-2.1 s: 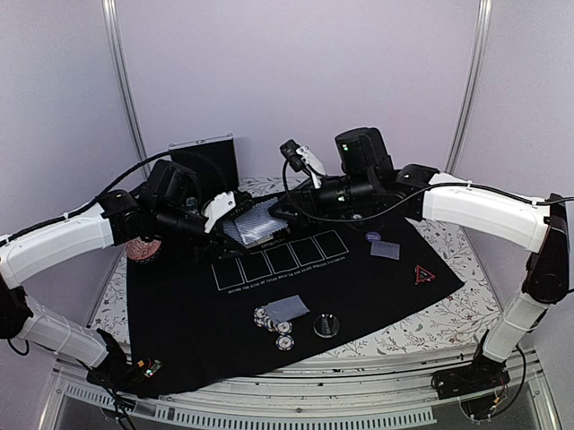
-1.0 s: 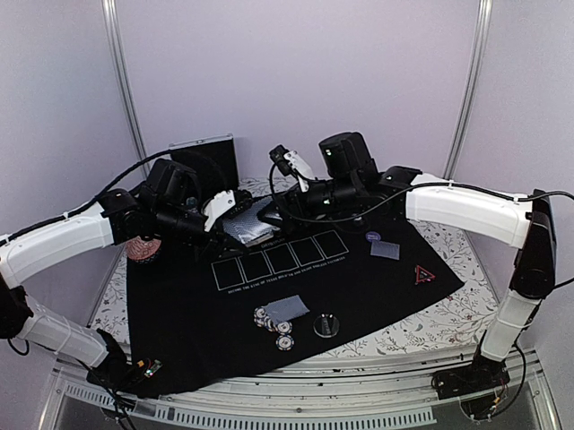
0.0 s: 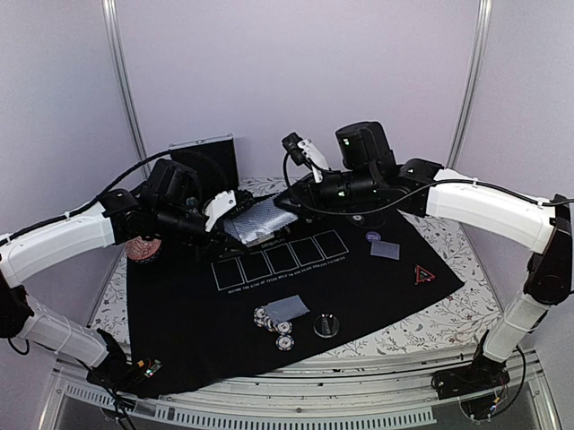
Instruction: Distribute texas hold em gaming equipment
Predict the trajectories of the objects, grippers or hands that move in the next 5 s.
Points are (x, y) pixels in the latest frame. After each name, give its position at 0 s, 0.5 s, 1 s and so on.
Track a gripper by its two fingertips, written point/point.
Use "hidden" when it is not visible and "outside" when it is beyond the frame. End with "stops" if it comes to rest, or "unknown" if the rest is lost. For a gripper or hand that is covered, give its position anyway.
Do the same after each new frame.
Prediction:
blue-backed playing card: (268, 217) (271, 213) (283, 197) (345, 195) (378, 237) (386, 250) stops
four of clubs card: (252, 222) (252, 222) (253, 222) (253, 221) (253, 221) (253, 221) (253, 221) (253, 221) (259, 216) (262, 215) (255, 218)
robot's right gripper: (275, 202)/(280, 199) (278, 200)/(278, 200) (284, 186)/(284, 186) (417, 168)/(417, 169) (399, 229)/(399, 229) (378, 201)/(404, 211) (273, 211)/(283, 201) (273, 214)/(275, 211) (278, 208)/(278, 207) (281, 200)/(281, 200) (275, 212)/(279, 208)

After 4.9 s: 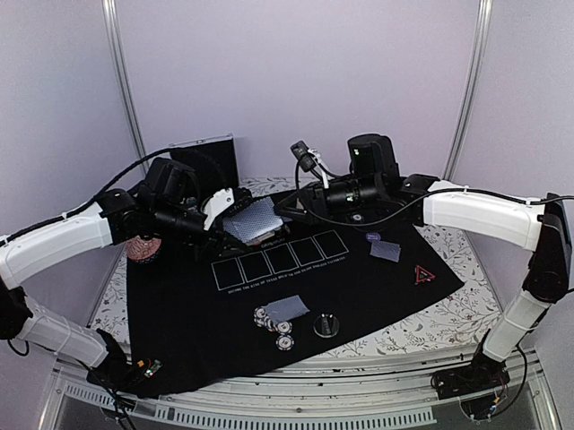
deck of blue-backed playing cards: (250, 221) (249, 220) (249, 220) (249, 220) (242, 214) (207, 186) (199, 177) (199, 176) (199, 176) (200, 177) (218, 191)
four of clubs card: (255, 219) (253, 218) (260, 212) (268, 205) (279, 176) hidden hidden hidden hidden hidden (225, 269)
queen face card: hidden hidden hidden (249, 218) (242, 212) (207, 185) (199, 176) (199, 176) (199, 176) (200, 176) (218, 189)
robot's left gripper: (247, 237)/(250, 250) (246, 236)/(249, 249) (245, 235)/(249, 248) (245, 234)/(248, 248) (239, 229)/(244, 242) (203, 203)/(212, 210) (196, 196)/(205, 202) (197, 196)/(206, 202) (198, 196)/(207, 202) (198, 195)/(207, 201) (216, 203)/(222, 212)
robot's right gripper: (275, 211)/(279, 208) (267, 217)/(273, 212) (272, 214)/(277, 211) (280, 206)/(280, 206) (293, 178)/(294, 177) (283, 214)/(283, 213) (232, 251)/(232, 251) (231, 279)/(231, 279) (228, 285)/(231, 269) (225, 291)/(230, 268) (257, 185)/(279, 159)

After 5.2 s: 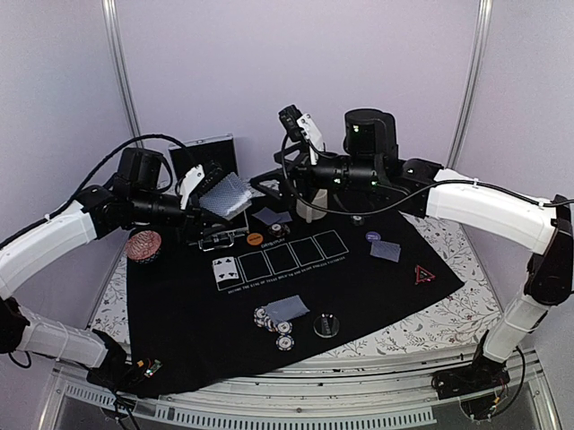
deck of blue-backed playing cards: (225, 196) (228, 209) (228, 210) (228, 210) (228, 210) (228, 210) (226, 207) (218, 196) (208, 186) stops
queen face card: (225, 194) (228, 207) (230, 207) (233, 206) (237, 204) (243, 200) (256, 192) (286, 176) hidden hidden hidden
ace of diamonds card: hidden hidden hidden hidden hidden (228, 209) (226, 206) (218, 195) (208, 185) stops
robot's left gripper: (227, 213)/(231, 225) (233, 222)/(236, 235) (233, 225)/(235, 237) (233, 225)/(235, 237) (233, 225)/(235, 237) (232, 225)/(235, 236) (232, 225)/(235, 236) (223, 215)/(227, 225) (202, 199)/(209, 205) stops
robot's right gripper: (251, 184)/(273, 160) (228, 206)/(251, 183) (238, 203)/(260, 183) (247, 199)/(260, 186) (254, 202)/(262, 193) (258, 197)/(259, 196) (266, 192)/(267, 191) (309, 163)/(309, 163) (273, 236)/(273, 236) (257, 257)/(257, 257) (257, 274)/(257, 270)

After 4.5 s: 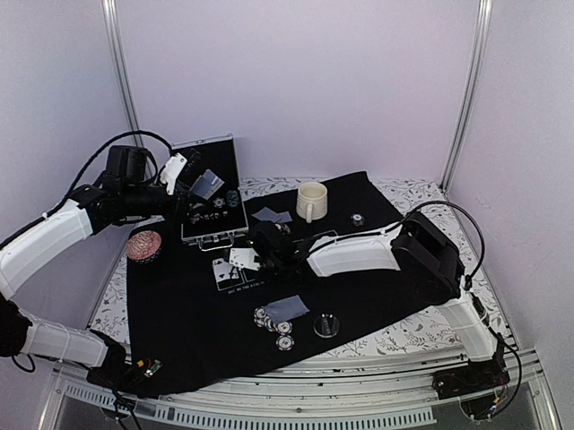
deck of blue-backed playing cards: (206, 185) (206, 185) (208, 187) (224, 206) (239, 230) stops
ace of diamonds card: (206, 185) (206, 185) (208, 186) (226, 205) (241, 229) (241, 235) (239, 232) (239, 230) (240, 228) stops
robot's left gripper: (201, 198)/(208, 204) (202, 198)/(208, 204) (203, 198)/(209, 204) (222, 211)/(226, 220) (239, 240)/(241, 250) stops
robot's right gripper: (257, 257)/(257, 257) (257, 274)/(257, 270) (261, 271)/(263, 246) (272, 208)/(292, 166) (250, 220)/(266, 181) (239, 236)/(249, 197) (235, 229)/(244, 196) (236, 225)/(239, 208) (240, 220)/(240, 219) (254, 212)/(255, 211) (257, 218)/(262, 207)

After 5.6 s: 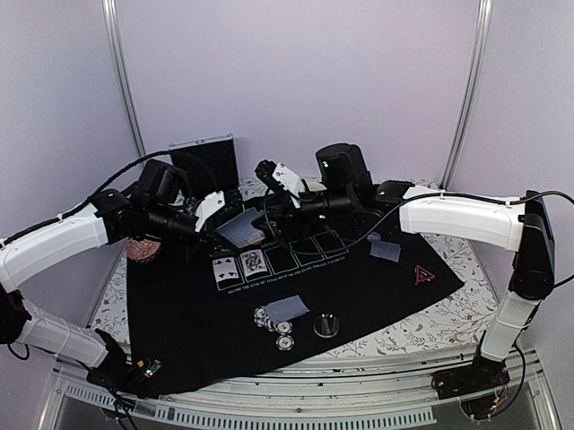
deck of blue-backed playing cards: (239, 232) (239, 232) (239, 232) (239, 232) (233, 221) (226, 212) (220, 212) stops
ace of diamonds card: (241, 228) (246, 223) (250, 219) (257, 214) hidden hidden hidden hidden (283, 257) stops
robot's left gripper: (238, 242)/(240, 253) (238, 242)/(240, 253) (238, 242)/(240, 253) (238, 242)/(240, 253) (235, 234)/(238, 244) (217, 221)/(223, 228) (210, 223)/(217, 230) (209, 218)/(216, 225) (210, 218)/(217, 225) stops
robot's right gripper: (254, 224)/(262, 207) (260, 218)/(267, 206) (263, 218)/(263, 217) (273, 214)/(273, 214) (312, 160)/(313, 160) (299, 226)/(299, 226) (289, 247)/(289, 247) (288, 256)/(288, 256) (290, 272)/(289, 255) (337, 211)/(363, 186) (412, 262)/(438, 254)

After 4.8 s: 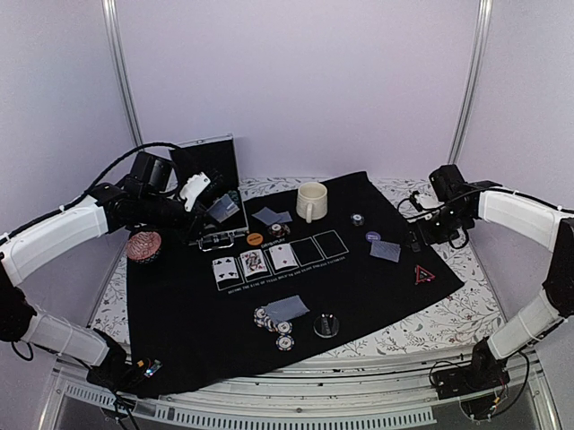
red triangular all-in marker: (423, 275) (423, 275) (423, 275) (423, 275) (391, 266) (339, 275) (334, 290) (338, 283) (374, 226) (383, 213) (380, 219)
robot's right gripper: (403, 245)/(431, 237) (411, 282)/(436, 273) (410, 286)/(432, 273) (413, 284)/(429, 274) (397, 276)/(412, 267) (327, 280)/(344, 272) (320, 299)/(339, 291) (318, 292)/(338, 284) (363, 222)/(381, 219) (372, 217)/(388, 215) (369, 199)/(397, 194)

